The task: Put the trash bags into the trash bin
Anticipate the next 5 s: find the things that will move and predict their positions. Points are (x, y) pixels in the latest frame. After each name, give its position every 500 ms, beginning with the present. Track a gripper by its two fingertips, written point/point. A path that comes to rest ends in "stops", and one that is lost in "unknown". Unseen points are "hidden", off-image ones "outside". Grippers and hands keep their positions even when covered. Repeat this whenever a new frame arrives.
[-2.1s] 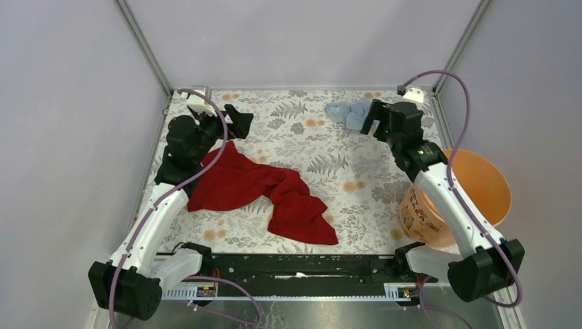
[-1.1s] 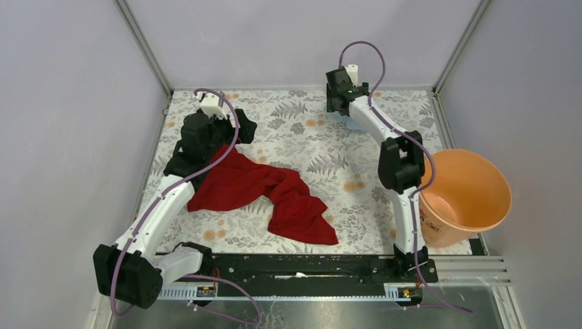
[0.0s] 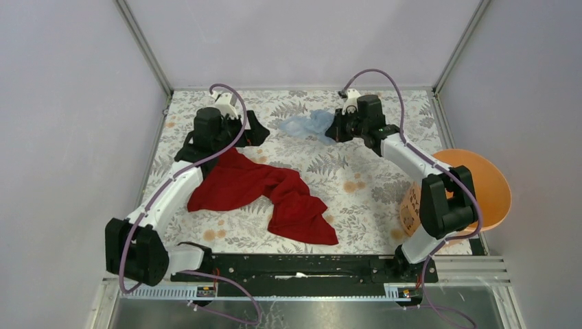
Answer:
light blue plastic bag: (307, 126) (307, 140) (306, 141) (304, 141) (304, 145) (312, 148) (309, 142) (308, 144) (306, 148) (304, 150) (299, 147)
robot's left gripper: (248, 132)/(269, 132) (270, 142)/(287, 145) (269, 146)/(288, 148) (273, 146)/(280, 147) (268, 136)/(268, 136) (269, 153)/(282, 144) (275, 165)/(277, 143) (279, 170)/(274, 147) (275, 161)/(268, 138) (285, 147)/(283, 140) (290, 108)/(290, 108)
robot's right gripper: (326, 134)/(326, 134) (314, 145)/(314, 145) (311, 143)/(311, 143) (312, 145)/(312, 145) (319, 153)/(319, 153) (319, 152)/(319, 152) (316, 149)/(316, 149) (314, 151)/(314, 151) (314, 154)/(314, 154) (315, 157)/(315, 157) (323, 156)/(342, 156)

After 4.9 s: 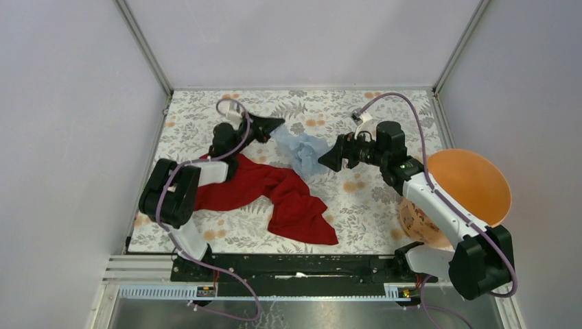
light blue plastic bag: (302, 151) (292, 136) (293, 140) (293, 140) (298, 130) (319, 73) (301, 104) (309, 25) (311, 113) (333, 26) (300, 112)
robot's left gripper: (285, 119)/(285, 119) (298, 112)/(298, 112) (290, 115)/(290, 115) (290, 115)/(290, 115) (271, 108)/(271, 108) (276, 53)/(276, 53) (276, 117)/(276, 117) (243, 33)/(243, 33) (276, 124)/(276, 124) (239, 32)/(239, 32) (267, 153)/(267, 153)
robot's right gripper: (319, 159)/(333, 153) (332, 143)/(351, 154) (316, 157)/(331, 168) (305, 160)/(315, 166) (329, 131)/(329, 131) (368, 56)/(368, 56) (336, 131)/(336, 131) (383, 32)/(383, 32) (336, 135)/(336, 135) (409, 35)/(409, 35) (336, 154)/(336, 154)

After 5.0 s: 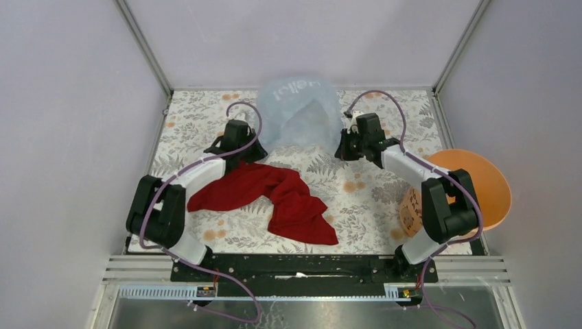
light blue plastic bag: (299, 114) (314, 28) (280, 95) (287, 78) (296, 83) (290, 118) (274, 132) (260, 134) stops
orange trash bin: (456, 197) (456, 197) (456, 197) (456, 197) (456, 197) (456, 197) (456, 197) (456, 197) (456, 197) (454, 197) (440, 185)
robot's left gripper: (267, 152)/(267, 152) (250, 28)/(250, 28) (264, 153)/(264, 153) (255, 36)/(255, 36) (267, 111)/(267, 111) (255, 110)/(255, 110) (242, 101)/(242, 101) (217, 99)/(217, 99) stops
robot's right gripper: (336, 154)/(336, 154) (387, 24)/(387, 24) (332, 142)/(332, 142) (358, 47)/(358, 47) (337, 104)/(337, 104) (334, 114)/(334, 114) (340, 131)/(355, 129) (391, 128)/(423, 132) (409, 152)/(442, 164) (409, 168)/(437, 181) (403, 159)/(407, 161)

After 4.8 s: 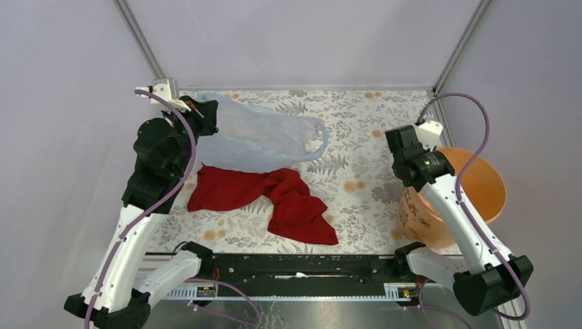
light blue plastic bag: (256, 134) (256, 135) (256, 135) (252, 136) (249, 139) (247, 141) (249, 139) (260, 144) (271, 142) (266, 104) (297, 87)
orange trash bin: (452, 196) (413, 162) (379, 142) (361, 138) stops
robot's left gripper: (215, 100)/(215, 100) (216, 101)/(216, 101) (213, 98)/(213, 98) (210, 98)/(210, 98) (208, 97)/(208, 97) (210, 97)/(210, 97) (233, 100)/(233, 100) (265, 102)/(265, 102) (272, 99)/(273, 97) (211, 93)/(229, 93) (200, 95)/(224, 91)
robot's right gripper: (406, 163)/(417, 167) (377, 143)/(379, 143) (338, 136)/(339, 135) (321, 138)/(323, 138) (321, 134)/(343, 130) (300, 161)/(322, 163) (256, 158)/(279, 151) (239, 145)/(262, 129) (244, 125)/(250, 121) (258, 76)/(258, 76) (333, 55)/(333, 55)

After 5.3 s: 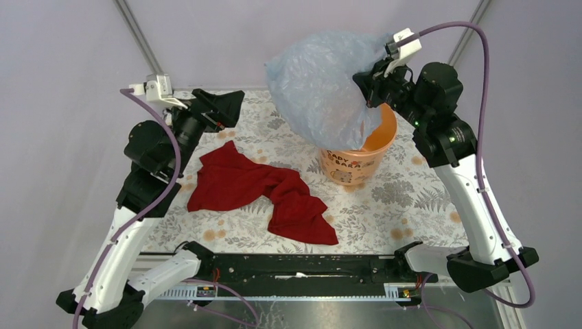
light blue plastic bag: (326, 89) (347, 74) (359, 101) (362, 112) (362, 120) (360, 124) (358, 129) (362, 136) (356, 137) (352, 133) (354, 132)
orange trash bin: (357, 137) (357, 137) (357, 137) (352, 140) (346, 144) (344, 144) (344, 144) (346, 145) (340, 146) stops
robot's left gripper: (218, 94)/(242, 90) (230, 94)/(254, 92) (278, 81)/(298, 79) (342, 114)/(361, 120) (345, 141)/(361, 148) (316, 114)/(333, 119) (327, 76)/(341, 78) (344, 120)/(348, 122) (328, 129)/(337, 132) (314, 93)/(334, 100) (329, 138)/(347, 156)
robot's right gripper: (355, 75)/(355, 75) (382, 55)/(382, 55) (375, 92)/(375, 92) (367, 97)/(367, 97) (353, 99)/(353, 99) (346, 106)/(346, 106) (335, 118)/(335, 118) (334, 118)/(334, 118) (342, 112)/(342, 112) (352, 90)/(352, 90) (348, 90)/(348, 90)

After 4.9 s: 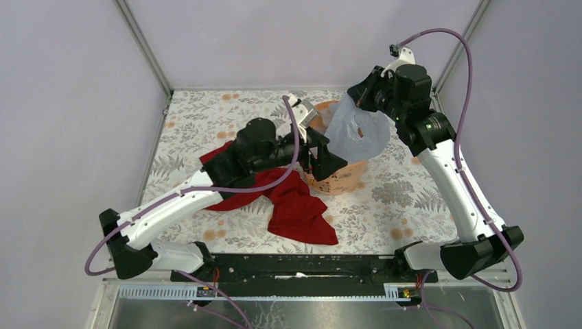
light blue plastic bag: (355, 132) (351, 130) (346, 130) (340, 130) (338, 133) (337, 132) (334, 129) (333, 132) (331, 132) stops
robot's left gripper: (330, 140)/(347, 159) (333, 140)/(345, 145) (321, 136)/(344, 152) (299, 107)/(321, 111) (321, 90)/(345, 97) (330, 95)/(336, 97) (316, 86)/(316, 86) (318, 98)/(318, 98) (315, 98)/(315, 98) (313, 97)/(313, 97) (299, 104)/(299, 104)
robot's right gripper: (350, 90)/(350, 90) (338, 94)/(338, 94) (333, 105)/(337, 104) (323, 113)/(339, 108) (343, 113)/(358, 117) (341, 113)/(359, 118) (330, 112)/(348, 119) (319, 125)/(341, 122) (318, 121)/(340, 114) (323, 119)/(341, 114) (362, 123)/(362, 123)

